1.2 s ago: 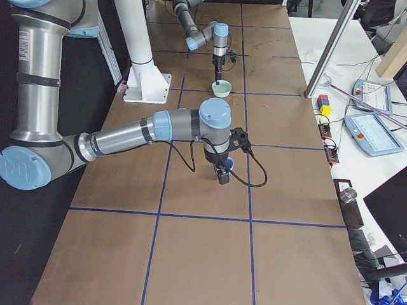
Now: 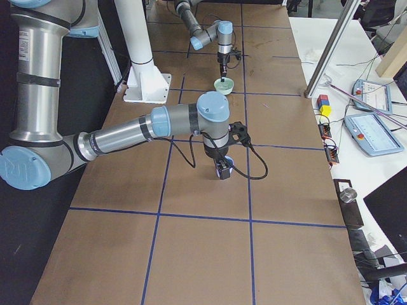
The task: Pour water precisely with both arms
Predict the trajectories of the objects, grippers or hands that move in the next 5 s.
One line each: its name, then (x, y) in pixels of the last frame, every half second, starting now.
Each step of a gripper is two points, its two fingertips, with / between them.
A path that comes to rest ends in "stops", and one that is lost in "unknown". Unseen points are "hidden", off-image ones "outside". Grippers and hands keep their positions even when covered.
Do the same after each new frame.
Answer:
pale green bowl: (224, 86) (227, 72) (226, 62) (226, 52) (226, 42) (226, 34) stops
robot's left gripper: (226, 79)/(226, 79) (226, 68)/(226, 68) (226, 56)/(226, 56) (227, 42)/(227, 42) (228, 33)/(228, 33) (227, 32)/(227, 32) (226, 33)/(226, 33) (225, 33)/(225, 33) (226, 32)/(225, 34) (234, 20)/(233, 22) (238, 6)/(237, 10)

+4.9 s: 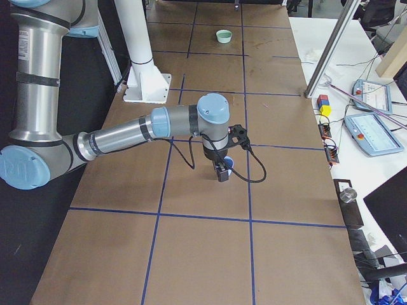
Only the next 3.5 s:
robot's left gripper: (237, 9)/(237, 12) outside/(236, 0) outside outside stops
robot's right gripper: (213, 160)/(221, 180) (211, 165)/(219, 185) (209, 170)/(216, 191) (202, 179)/(207, 200) (198, 182)/(203, 203) (195, 180)/(201, 201) stops

